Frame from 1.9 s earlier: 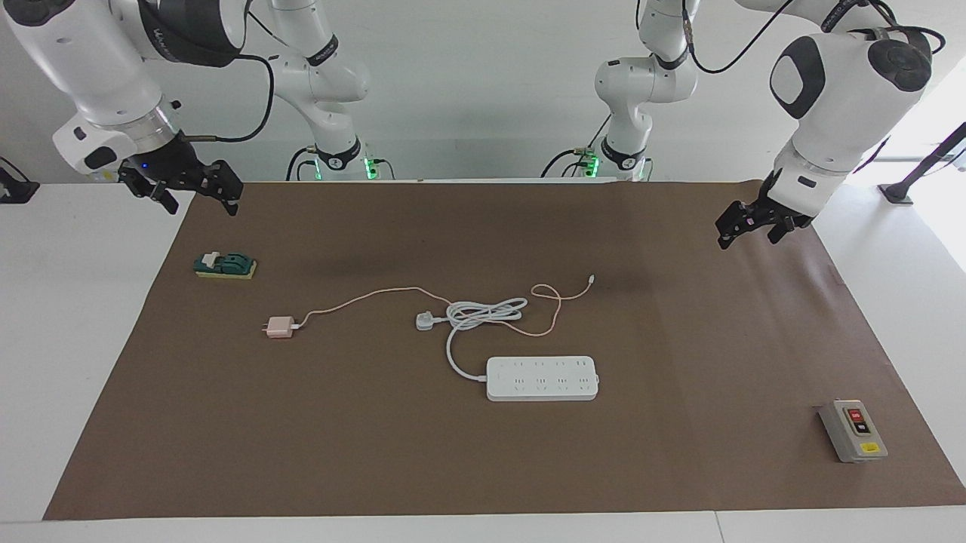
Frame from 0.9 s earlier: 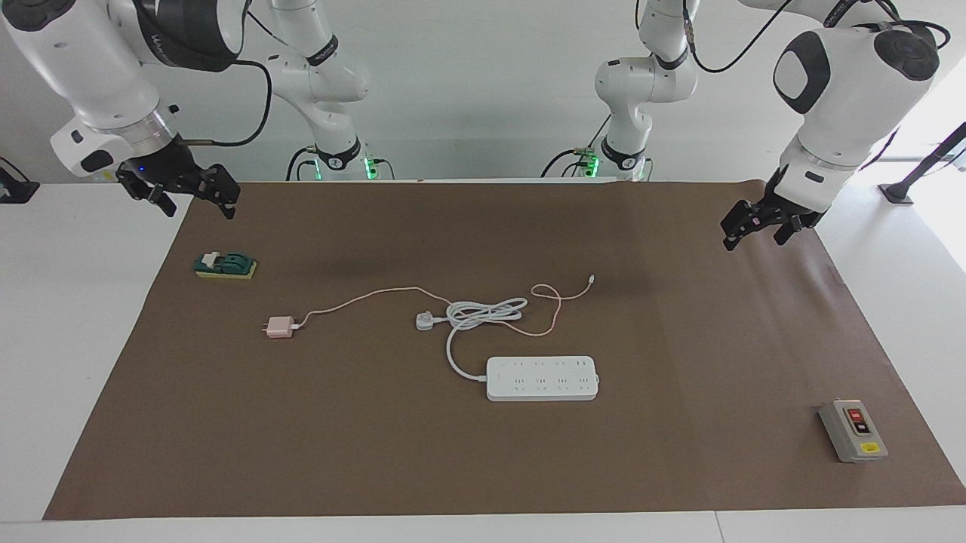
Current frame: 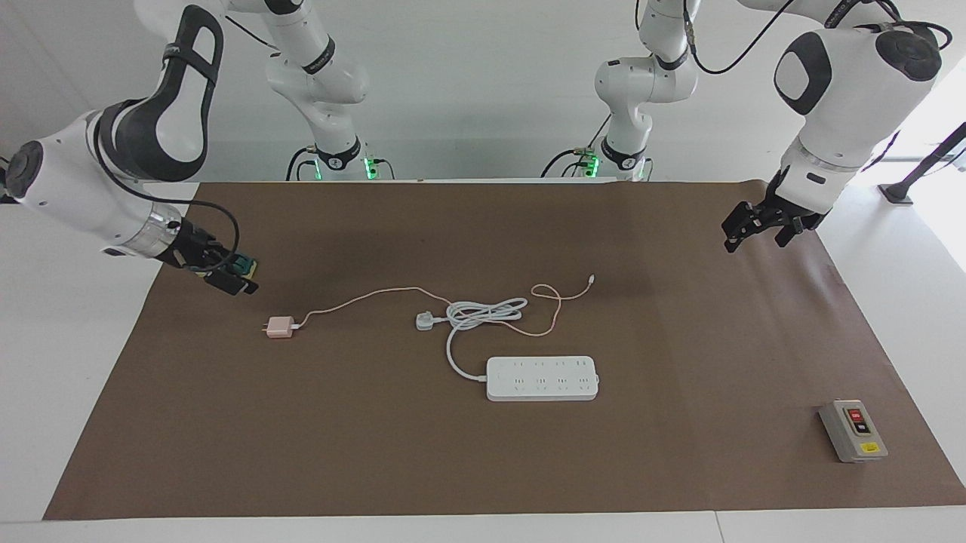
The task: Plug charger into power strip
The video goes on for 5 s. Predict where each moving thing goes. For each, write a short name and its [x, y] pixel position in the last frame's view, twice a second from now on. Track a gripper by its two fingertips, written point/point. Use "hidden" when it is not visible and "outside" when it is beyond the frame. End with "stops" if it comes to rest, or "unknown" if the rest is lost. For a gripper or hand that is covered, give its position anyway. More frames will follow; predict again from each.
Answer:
pink charger with cable: [279, 327] [279, 327] [279, 327] [279, 327] [279, 327] [282, 326] [307, 322] [361, 315] [431, 312] [476, 305] [522, 296]
robot's left gripper: [733, 247]/[780, 241] [730, 250]/[777, 244] [730, 255]/[777, 249] [727, 263]/[773, 257] [703, 278]/[750, 274] [681, 283]/[726, 282] [628, 278]/[661, 284] [596, 271]/[611, 286] [592, 280]/[592, 302] [586, 292]/[577, 314] [582, 303]/[575, 325]
robot's right gripper: [235, 262]/[253, 289] [258, 287]/[261, 321] [269, 297]/[268, 332] [274, 307]/[272, 342] [280, 313]/[277, 347] [283, 323]/[281, 341] [296, 318]/[297, 336] [360, 308]/[361, 328] [428, 305]/[429, 326] [483, 296]/[484, 318] [526, 287]/[528, 307]

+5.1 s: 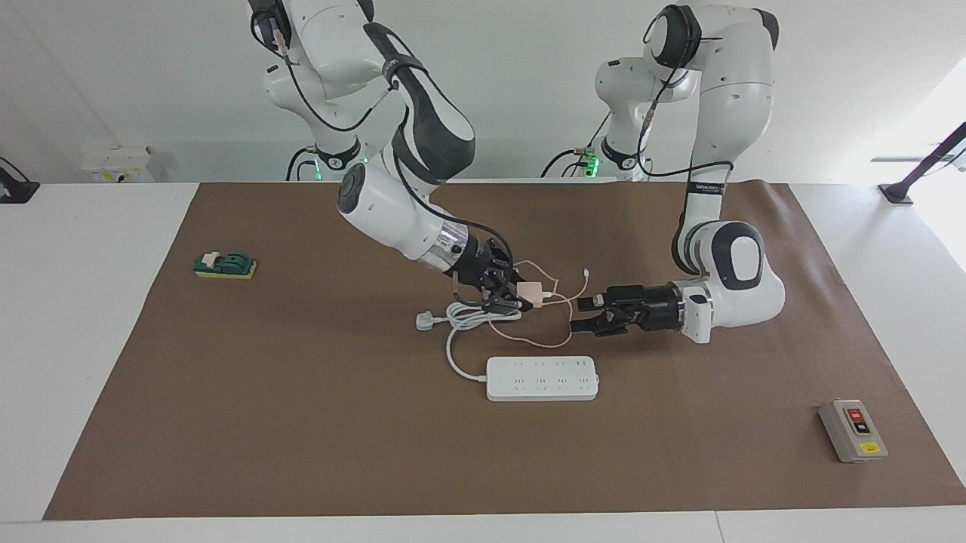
pink charger with cable: [528, 294] [547, 299] [558, 291] [557, 293] [557, 295] [556, 296] [554, 297] [561, 297] [600, 296] [642, 285] [690, 277]
robot's left gripper: [582, 299]/[576, 322] [577, 286]/[573, 312] [565, 286]/[561, 312] [569, 287]/[565, 314] [572, 286]/[567, 313] [570, 285]/[566, 312] [562, 293]/[561, 303] [566, 292]/[565, 302] [607, 291]/[608, 300] [654, 280]/[657, 284] [689, 272]/[698, 274]
robot's right gripper: [526, 288]/[528, 308] [543, 293]/[545, 314] [553, 287]/[557, 307] [551, 289]/[555, 309] [551, 289]/[555, 309] [551, 289]/[554, 310] [549, 291]/[553, 311] [546, 284]/[551, 316] [517, 285]/[520, 328] [450, 275]/[451, 320] [368, 264]/[380, 302]

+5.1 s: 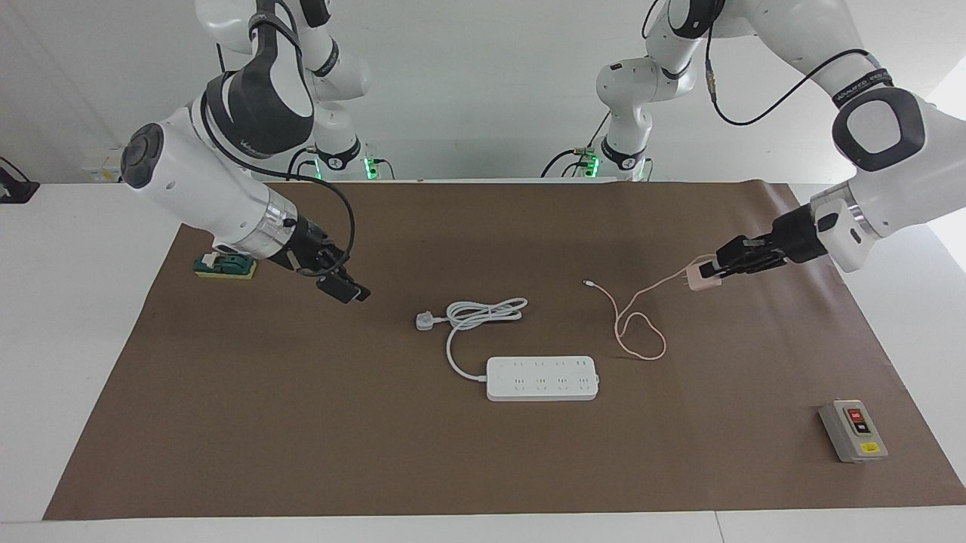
pink charger with cable: [703, 276] [759, 275] [770, 272] [727, 293] [674, 323] [609, 319] [595, 332] [592, 352] [591, 356] stops
robot's left gripper: [706, 272]/[715, 274] [763, 270]/[774, 269] [774, 270]/[782, 263] [736, 296]/[735, 282] [669, 334]/[665, 319] [604, 320]/[601, 306] [600, 345]/[595, 331] [600, 360]/[596, 346] stops
robot's right gripper: [347, 262]/[366, 295] [278, 257]/[315, 274] [208, 236]/[261, 236] [196, 192]/[251, 192] stops

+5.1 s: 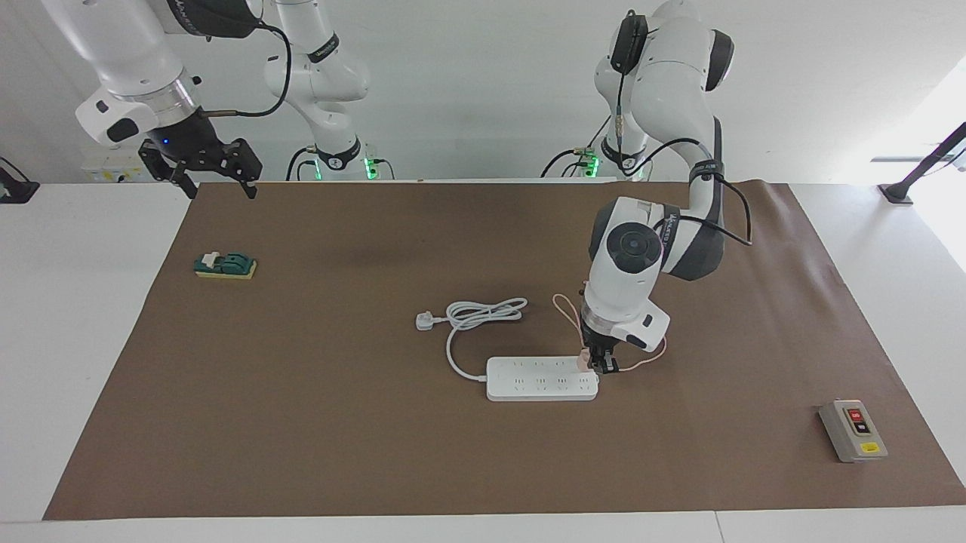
robot's left gripper: [595, 365]/[590, 352] [589, 365]/[585, 351] [589, 364]/[585, 351] [590, 364]/[586, 351] [590, 363]/[587, 350] [589, 363]/[585, 350] [589, 363]/[585, 350] [588, 364]/[584, 351] [588, 364]/[584, 351] [627, 377]/[614, 340] [669, 348]/[662, 306]

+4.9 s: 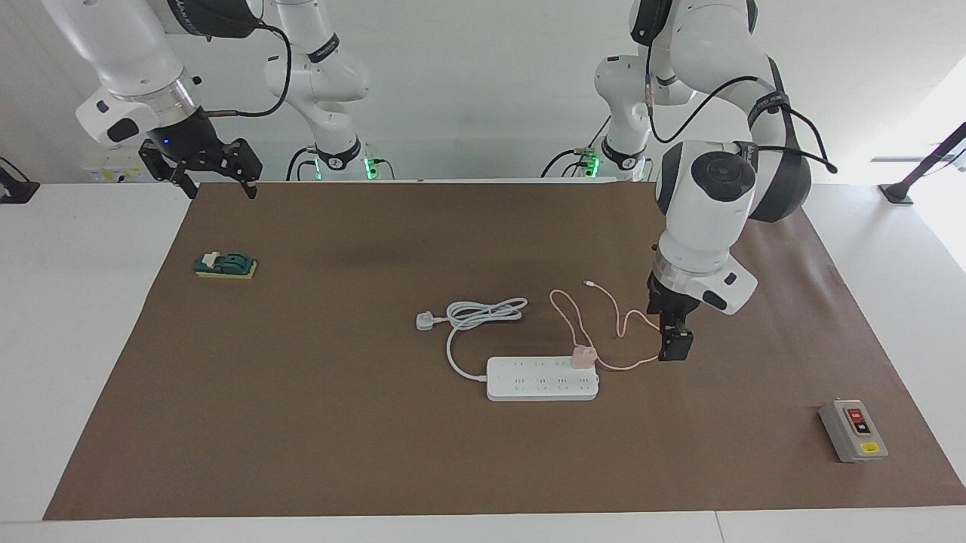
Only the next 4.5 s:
robot's left gripper: [667, 357]/[654, 315] [685, 323]/[700, 285] [712, 300]/[743, 269] [724, 285]/[771, 270] [739, 234]/[787, 225] [735, 224]/[781, 215] [728, 229]/[772, 223] [713, 219]/[759, 215] [707, 226]/[754, 223] [704, 231]/[751, 227]

